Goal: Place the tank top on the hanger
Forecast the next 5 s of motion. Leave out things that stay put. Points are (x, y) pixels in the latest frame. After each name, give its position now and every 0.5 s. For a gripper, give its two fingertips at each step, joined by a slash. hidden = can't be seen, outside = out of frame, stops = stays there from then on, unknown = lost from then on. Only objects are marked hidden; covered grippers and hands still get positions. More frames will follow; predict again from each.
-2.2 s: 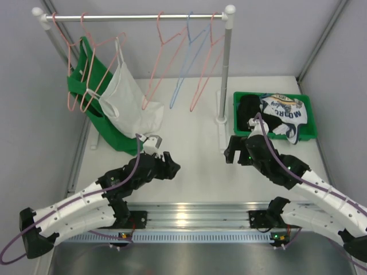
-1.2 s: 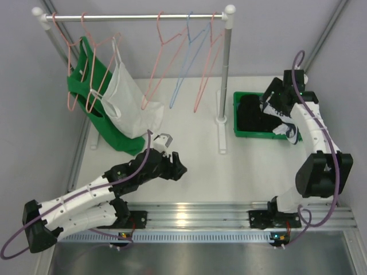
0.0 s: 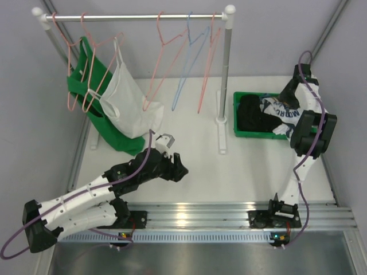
white printed tank top with navy trim: (285, 115) (287, 113) (290, 99) (297, 86) (283, 105) (240, 152) (225, 163) (221, 161) (221, 161) (221, 161) (225, 160)
robot's left gripper: (176, 167)/(187, 171) (176, 167)/(188, 171) (176, 167)/(188, 171) (176, 164)/(187, 168) (173, 161)/(185, 165) (169, 159)/(181, 162) (170, 170)/(181, 173) (175, 177)/(187, 180) (177, 176)/(188, 178) stops
robot's right gripper: (281, 103)/(289, 109) (292, 96)/(292, 96) (304, 73)/(304, 73) (319, 53)/(320, 54) (310, 68)/(310, 68) (232, 135)/(232, 135) (209, 141)/(224, 144) (230, 158)/(238, 159) (227, 179)/(236, 179) (231, 174)/(231, 173) (234, 151)/(235, 151)

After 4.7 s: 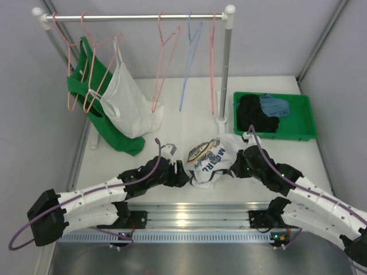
white printed tank top with navy trim: (221, 160) (228, 159) (228, 158) (228, 158) (228, 158) (228, 157) (228, 155) (226, 151) (216, 144) (211, 160) (204, 171)
robot's left gripper: (178, 176)/(189, 178) (182, 173)/(192, 176) (194, 173)/(202, 177) (206, 178)/(216, 183) (217, 171)/(229, 176) (219, 167)/(230, 170) (218, 166)/(218, 166) (197, 155)/(197, 155) (173, 129)/(173, 129) (183, 144)/(183, 144) (182, 167)/(182, 167)
robot's right gripper: (232, 167)/(232, 167) (236, 137)/(237, 137) (230, 128)/(231, 128) (226, 130)/(226, 130) (226, 130)/(226, 130) (226, 132)/(227, 132) (228, 132)/(229, 132) (240, 121)/(240, 121) (249, 96)/(249, 96) (242, 127)/(243, 127) (230, 152)/(231, 152)

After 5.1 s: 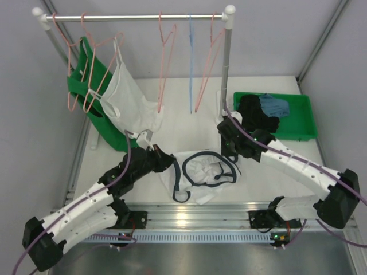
robot's left gripper: (175, 159)/(175, 159) (176, 161)/(176, 161) (176, 162)/(176, 162) (176, 162)/(176, 162) (172, 162)/(176, 161) (149, 149)/(156, 147) (138, 70)/(150, 68) (157, 60)/(169, 61) (162, 65)/(169, 66) (164, 66)/(164, 66) (162, 64)/(162, 64)
robot's right gripper: (223, 150)/(224, 150) (218, 147)/(228, 146) (228, 165)/(235, 164) (224, 168)/(225, 168) (217, 166)/(224, 165) (225, 155)/(234, 153) (228, 154)/(237, 153) (232, 154)/(240, 153) (234, 154)/(242, 153) (236, 155)/(243, 153) (237, 155)/(244, 154)

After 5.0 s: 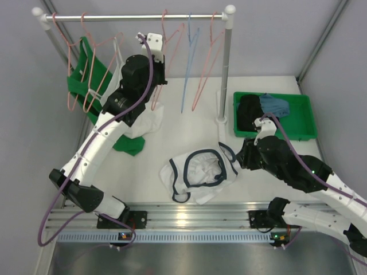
pink wire hanger: (166, 59) (162, 57) (156, 65) (151, 115) (160, 153) (168, 170) (173, 173) (182, 169) (201, 171) (211, 166) (214, 166)
robot's left gripper: (162, 64)/(162, 64) (158, 62)/(158, 62) (150, 67)/(150, 67) (140, 112)/(140, 112) (150, 159)/(150, 159) (158, 169)/(158, 169) (162, 173)/(162, 173) (171, 168)/(171, 168) (192, 171)/(192, 171) (205, 165)/(205, 165) (208, 164)/(208, 164)
robot's right gripper: (237, 155)/(244, 154) (237, 155)/(245, 154) (236, 156)/(244, 154) (233, 163)/(239, 161) (224, 168)/(228, 167) (223, 164)/(228, 163) (226, 158)/(226, 158) (226, 156)/(226, 155) (227, 156)/(227, 156) (230, 156)/(230, 156) (224, 153)/(234, 151)

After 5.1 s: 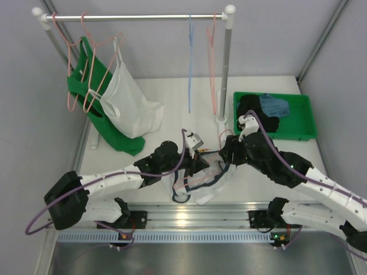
pink wire hanger: (215, 166) (216, 166) (216, 165) (216, 162) (220, 163) (225, 167) (226, 166) (222, 163) (216, 159) (212, 159) (209, 159)
robot's left gripper: (209, 165)/(209, 165) (210, 166)/(210, 166) (212, 166)/(212, 166) (205, 155)/(210, 159) (180, 154)/(187, 156) (183, 178)/(191, 181) (184, 183)/(187, 184) (183, 184)/(183, 184) (183, 186)/(183, 186) (181, 189)/(181, 189) (188, 177)/(188, 177)
robot's right gripper: (220, 152)/(231, 149) (215, 150)/(224, 148) (221, 149)/(222, 148) (223, 147)/(224, 147) (226, 150)/(227, 150) (228, 151)/(229, 150) (228, 150)/(229, 150) (224, 143)/(225, 143) (226, 140)/(227, 140) stops

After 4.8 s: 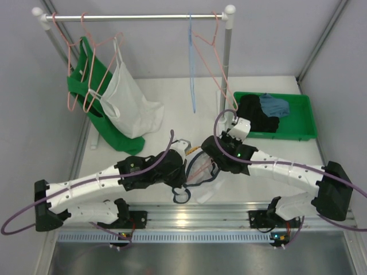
pink wire hanger: (210, 159) (208, 161) (207, 164) (207, 164) (206, 162) (203, 162) (202, 162) (201, 161) (199, 160) (198, 158) (197, 155)
robot's left gripper: (185, 180)/(185, 180) (195, 171)/(195, 171) (200, 160)/(200, 160) (184, 165)/(189, 167) (183, 186)/(188, 190) (185, 183)/(187, 184) (189, 173)/(193, 175) (191, 173)/(195, 176) (192, 173)/(192, 173) (191, 173)/(192, 173) (186, 172)/(187, 172)
robot's right gripper: (227, 139)/(228, 139) (223, 143)/(224, 144) (220, 144)/(221, 144) (219, 145)/(220, 145) (217, 143)/(218, 143) (217, 143)/(218, 144) (216, 144)/(217, 144) (215, 144)/(216, 144) (214, 143)/(215, 143) (209, 142)/(214, 142) (203, 141)/(224, 142)

